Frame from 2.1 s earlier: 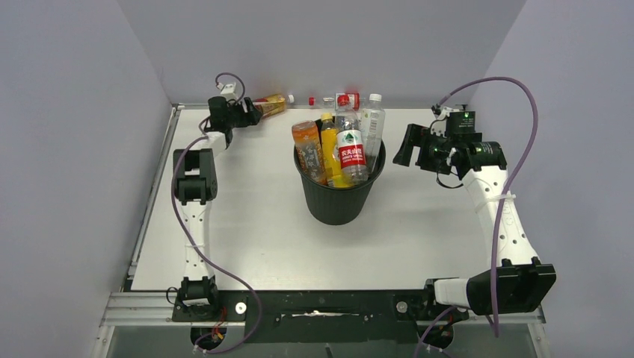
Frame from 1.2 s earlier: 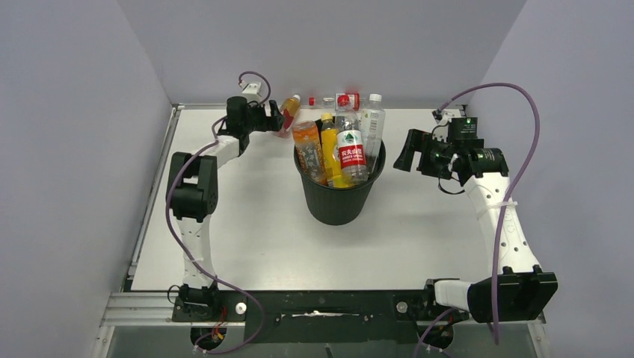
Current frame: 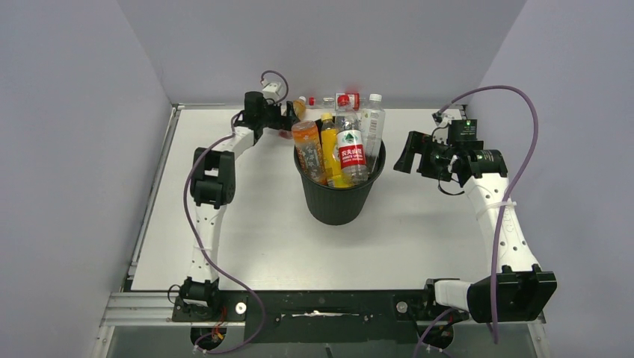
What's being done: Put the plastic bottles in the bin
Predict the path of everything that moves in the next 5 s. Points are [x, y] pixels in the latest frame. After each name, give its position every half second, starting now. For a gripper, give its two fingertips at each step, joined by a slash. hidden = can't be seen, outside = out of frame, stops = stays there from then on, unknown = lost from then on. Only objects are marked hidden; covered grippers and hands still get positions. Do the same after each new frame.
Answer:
amber tea bottle with white cap: [293, 117] [287, 127] [267, 107] [264, 112] [292, 127] [327, 141] stops
robot's left gripper: [282, 117]/[300, 121] [281, 126]/[292, 128] [258, 110]/[272, 109] [249, 124]/[262, 120] [300, 135]/[313, 135] [325, 158]/[342, 162] [314, 159]/[332, 161] [317, 160]/[335, 163] [316, 159]/[338, 163] [306, 164]/[335, 168] [290, 154]/[319, 154]
robot's right gripper: [396, 167]/[422, 173] [398, 166]/[423, 171] [403, 169]/[429, 173] [404, 173]/[431, 177] [405, 174]/[432, 178] [405, 175]/[431, 180] [405, 175]/[431, 180] [405, 175]/[431, 180] [404, 177]/[430, 182] [399, 177]/[424, 182] [390, 175]/[408, 180]

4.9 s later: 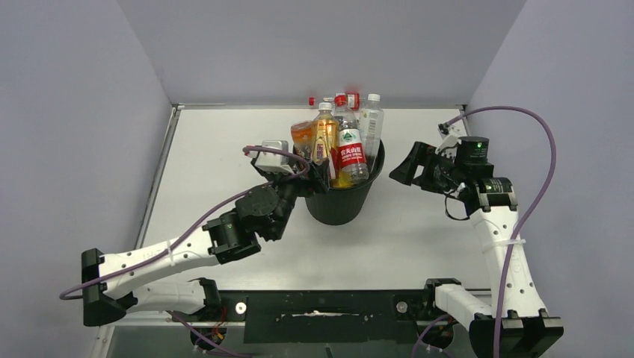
amber tea bottle with white cap: [324, 144] [318, 142] [300, 132] [269, 110] [246, 95] [232, 87] [232, 87] [232, 87] [231, 87] [230, 87] [225, 87]
black bin: [339, 182] [334, 180] [316, 173] [288, 153] [267, 135] [255, 126] [255, 126] [255, 126] [254, 125] [253, 125] [249, 125]
water bottle with red label and red cap: [350, 141] [345, 140] [325, 133] [294, 111] [271, 95] [257, 90] [257, 90] [257, 90] [256, 90] [255, 89] [251, 89]
clear bottle with white cap: [369, 133] [365, 131] [349, 125] [317, 106] [294, 91] [281, 86] [281, 86] [281, 86] [281, 86] [280, 86] [276, 86]
yellow juice bottle: [337, 152] [332, 150] [314, 140] [284, 118] [261, 102] [248, 95] [248, 95] [248, 95] [247, 95] [246, 95] [242, 95]
bottle with orange label: [308, 151] [304, 148] [287, 137] [259, 118] [237, 103] [225, 94] [225, 94] [225, 94] [225, 94] [224, 94] [219, 94]
robot's left gripper: [296, 156]/[325, 158] [252, 145]/[283, 141] [252, 150]/[283, 147] [245, 148]/[277, 146] [246, 147]/[279, 145] [267, 148]/[301, 148] [304, 152]/[335, 156] [330, 149]/[355, 152] [317, 139]/[338, 145] [309, 127]/[330, 133] [293, 133]/[313, 139]
robot's right gripper: [392, 174]/[411, 179] [377, 184]/[391, 191] [346, 185]/[359, 193] [316, 168]/[328, 174] [295, 154]/[307, 160] [277, 161]/[287, 167] [326, 165]/[337, 173] [379, 165]/[393, 177] [381, 171]/[394, 183] [379, 176]/[393, 187] [378, 182]/[391, 193]

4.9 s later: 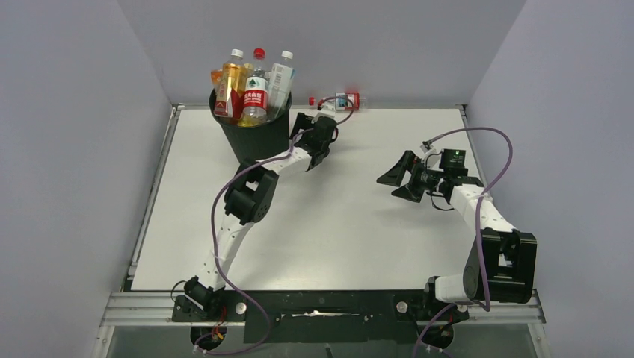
amber tea bottle with white cap: [229, 87] [203, 85] [179, 86] stops
black bin: [253, 125] [230, 125] [208, 130] stops
water bottle with red label and red cap: [255, 89] [228, 90] [204, 91] stops
clear bottle with white cap: [279, 86] [254, 88] [230, 91] stops
yellow juice bottle: [246, 95] [221, 95] [198, 96] stops
bottle with orange label: [223, 94] [199, 91] [177, 91] stops
robot's left gripper: [295, 129]/[315, 134] [273, 140]/[294, 143] [252, 144]/[274, 145] [281, 132]/[305, 134] [289, 130]/[311, 132] [285, 119]/[306, 119] [295, 113]/[314, 113] [298, 108]/[316, 109] [301, 115]/[319, 118] [297, 113]/[316, 115] [293, 105]/[312, 108]
robot's right gripper: [378, 181]/[392, 192] [378, 182]/[392, 192] [377, 181]/[391, 192] [375, 170]/[388, 184] [374, 129]/[384, 143] [382, 103]/[389, 114] [376, 96]/[383, 105] [353, 99]/[361, 105] [354, 105]/[362, 109] [361, 100]/[370, 105] [353, 103]/[366, 106]

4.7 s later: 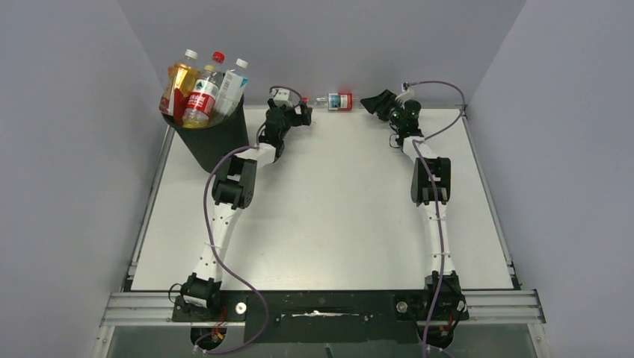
robot's left gripper: [291, 106]/[311, 108] [298, 100]/[316, 105] [306, 102]/[323, 109] [300, 112]/[318, 118] [286, 94]/[306, 99] [290, 96]/[307, 100] [306, 99]/[323, 104] [309, 103]/[326, 108] [321, 108]/[336, 115] [305, 110]/[321, 114] [287, 89]/[306, 92]

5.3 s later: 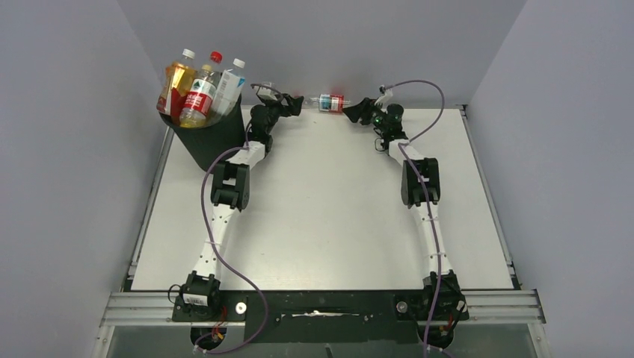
small clear bottle with red cap: [325, 103] [324, 108] [325, 109] [326, 105] [327, 101] [328, 101] [329, 101] [347, 105] stops
robot's left gripper: [284, 95]/[301, 97] [285, 101]/[302, 103] [296, 103]/[313, 106] [308, 107]/[324, 111] [294, 107]/[310, 110] [288, 97]/[306, 98] [297, 101]/[313, 103] [331, 113]/[345, 119] [329, 124]/[341, 130] [298, 89]/[313, 94] [307, 104]/[322, 109]
robot's right gripper: [342, 111]/[350, 110] [345, 136]/[353, 135] [357, 100]/[370, 97] [349, 111]/[360, 109] [334, 117]/[343, 113] [355, 102]/[367, 100] [353, 113]/[364, 112] [373, 121]/[382, 122] [386, 103]/[396, 104] [377, 107]/[387, 109] [377, 105]/[386, 107]

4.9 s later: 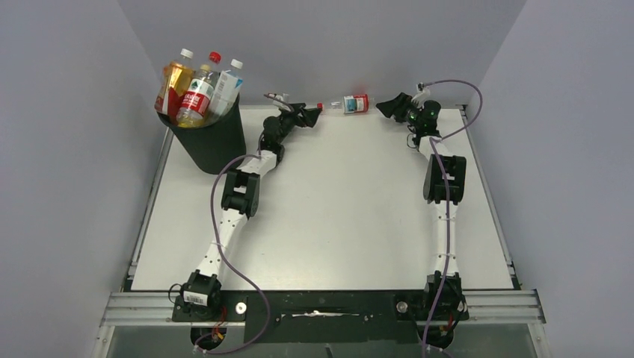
small clear bottle with red cap: [348, 105] [348, 105] [375, 111] [387, 117] [381, 116] [374, 116] [366, 118] [352, 125] [349, 146] [343, 169] [331, 189]
robot's left gripper: [306, 104]/[321, 108] [316, 106]/[331, 111] [351, 124]/[361, 132] [337, 110]/[345, 118] [348, 117]/[359, 125] [345, 117]/[356, 125] [335, 126]/[341, 133] [336, 136]/[340, 142] [336, 151]/[339, 156] [330, 168]/[335, 175] [310, 188]/[325, 189]
robot's right gripper: [377, 105]/[387, 107] [377, 108]/[386, 109] [389, 113]/[398, 116] [393, 115]/[403, 120] [384, 102]/[396, 108] [375, 108]/[386, 113] [363, 110]/[373, 113] [347, 125]/[354, 126] [345, 147]/[354, 147] [335, 173]/[345, 172] [323, 194]/[338, 192]

